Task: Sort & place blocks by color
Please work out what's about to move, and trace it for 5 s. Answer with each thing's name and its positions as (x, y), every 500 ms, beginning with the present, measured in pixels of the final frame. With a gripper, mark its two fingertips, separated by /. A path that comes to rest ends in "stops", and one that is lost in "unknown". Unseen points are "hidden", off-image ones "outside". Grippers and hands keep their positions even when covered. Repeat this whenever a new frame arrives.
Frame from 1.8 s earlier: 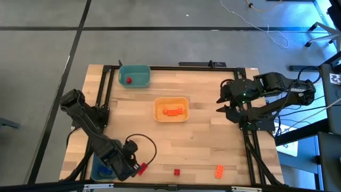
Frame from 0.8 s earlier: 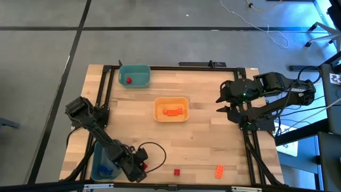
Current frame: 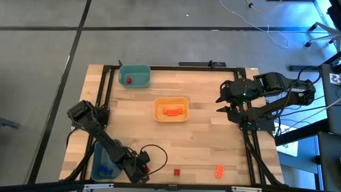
long red brick: (145, 170) (149, 170) (151, 171) (152, 172) (151, 173) (150, 173) (151, 170) hidden hidden hidden hidden
robot's left gripper: (143, 166)/(145, 171) (149, 168)/(151, 173) (153, 169)/(156, 173) (153, 170)/(156, 175) (151, 169)/(153, 174) (145, 164)/(148, 169) (146, 155)/(149, 159) (144, 140)/(148, 144) (144, 140)/(148, 145) (146, 141)/(146, 148) (147, 138)/(147, 145)

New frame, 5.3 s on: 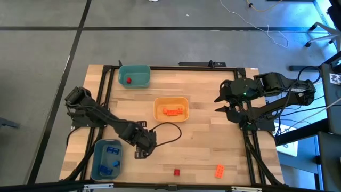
long red brick: hidden hidden hidden hidden hidden hidden hidden hidden (139, 73) (134, 74) (133, 79)
robot's left gripper: (147, 139)/(146, 145) (146, 140)/(145, 146) (146, 140)/(145, 146) (145, 141)/(144, 147) (146, 141)/(145, 147) (147, 140)/(147, 144) (152, 123)/(155, 126) (155, 98)/(158, 101) (140, 71)/(144, 73) (135, 72)/(139, 73) (133, 78)/(137, 78)
robot's right gripper: (215, 111)/(214, 102) (215, 111)/(214, 102) (215, 111)/(214, 102) (215, 111)/(214, 102) (215, 111)/(214, 102) (215, 111)/(214, 102) (214, 106)/(214, 97) (213, 99)/(215, 90) (208, 98)/(210, 90) (204, 95)/(207, 87) (203, 95)/(206, 87)

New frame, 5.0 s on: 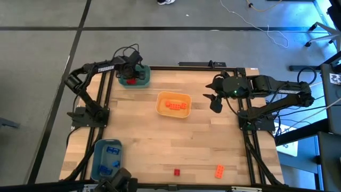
robot's left gripper: (133, 78)/(137, 78) (132, 79)/(137, 79) (134, 74)/(140, 74) (152, 74)/(156, 77) (164, 119)/(163, 125) (164, 139)/(163, 146) stops
robot's right gripper: (203, 95)/(206, 87) (203, 95)/(206, 87) (203, 95)/(206, 87) (208, 103)/(210, 95) (220, 119)/(218, 112) (228, 138)/(224, 131) (230, 160)/(223, 154) (227, 168)/(219, 164) (222, 171)/(214, 168) (222, 174)/(214, 171) (225, 175)/(217, 172)

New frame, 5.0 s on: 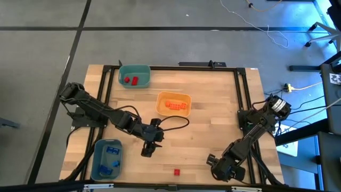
large orange brick: (220, 171) (220, 171) (219, 171) (216, 170) (203, 156) hidden hidden hidden (175, 108) stops
robot's left gripper: (164, 139)/(162, 147) (164, 139)/(162, 147) (165, 138)/(163, 145) (165, 138)/(163, 145) (165, 137)/(163, 144) (164, 125)/(164, 132) (158, 106)/(161, 113) (156, 96)/(159, 102) (156, 93)/(159, 99) (155, 92)/(159, 98) (154, 95)/(158, 101)
robot's right gripper: (225, 175)/(217, 172) (224, 174)/(216, 170) (222, 175)/(215, 171) (218, 171)/(215, 169) (206, 161)/(204, 158) (193, 136)/(192, 132) (188, 107)/(188, 104) (182, 101)/(182, 98) (179, 104)/(179, 101) (179, 105)/(179, 99) (178, 99)/(178, 93)

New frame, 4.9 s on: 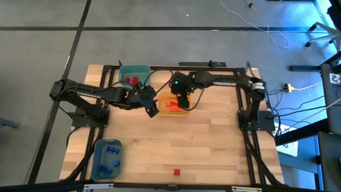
robot's left gripper: (155, 94)/(158, 100) (156, 114)/(156, 121) (162, 130)/(162, 137) (171, 146)/(170, 153) (177, 157)/(175, 165) (179, 172)/(177, 179) (180, 167)/(179, 174) (178, 169)/(177, 177) stops
robot's right gripper: (177, 100)/(177, 94) (189, 105)/(187, 98) (199, 118)/(196, 110) (209, 124)/(205, 116) (221, 122)/(216, 113) stops

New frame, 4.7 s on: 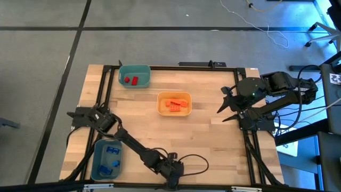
long red brick: (135, 81) (135, 81) (135, 81) (135, 81) (135, 81) (135, 81) (135, 81) (135, 81) (138, 81) (140, 80) (143, 80)
robot's left gripper: (179, 171)/(178, 178) (179, 169)/(179, 176) (177, 168)/(178, 173) (180, 153)/(182, 157) (174, 123)/(177, 127) (152, 85)/(156, 88) (138, 66)/(143, 68) (142, 70)/(146, 72) (143, 76)/(146, 78) (141, 75)/(146, 79) (140, 70)/(146, 74)
robot's right gripper: (223, 122)/(218, 113) (222, 121)/(217, 113) (222, 121)/(217, 113) (222, 121)/(217, 113) (223, 121)/(218, 112) (217, 110)/(214, 101) (214, 108)/(212, 99) stops

